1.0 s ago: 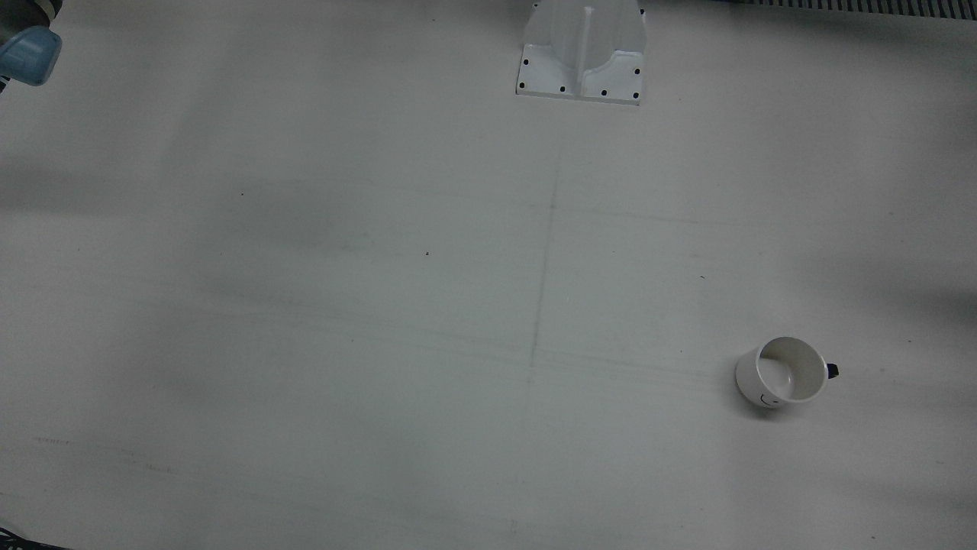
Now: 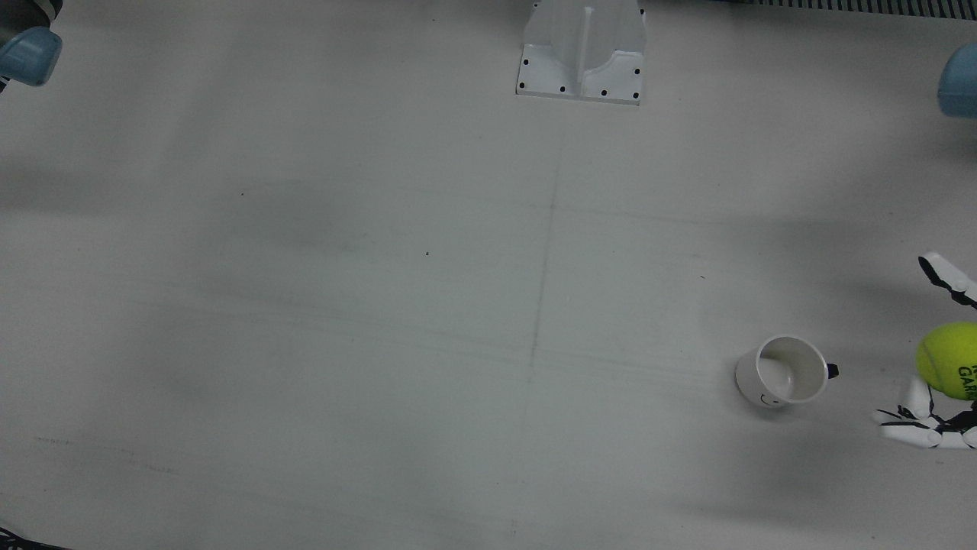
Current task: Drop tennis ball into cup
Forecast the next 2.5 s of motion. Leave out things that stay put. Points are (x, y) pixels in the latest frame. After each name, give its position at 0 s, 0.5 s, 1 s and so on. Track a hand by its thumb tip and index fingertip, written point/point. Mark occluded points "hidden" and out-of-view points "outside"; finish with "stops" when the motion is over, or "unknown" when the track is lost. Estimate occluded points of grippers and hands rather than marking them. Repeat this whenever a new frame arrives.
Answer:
yellow tennis ball: (956, 361) (869, 336) (850, 334) (845, 338) (817, 355) (789, 373)
five-fingered robot hand: (924, 258)/(884, 431) (838, 247)/(794, 412) (815, 261)/(786, 419) (809, 280)/(797, 431) outside outside

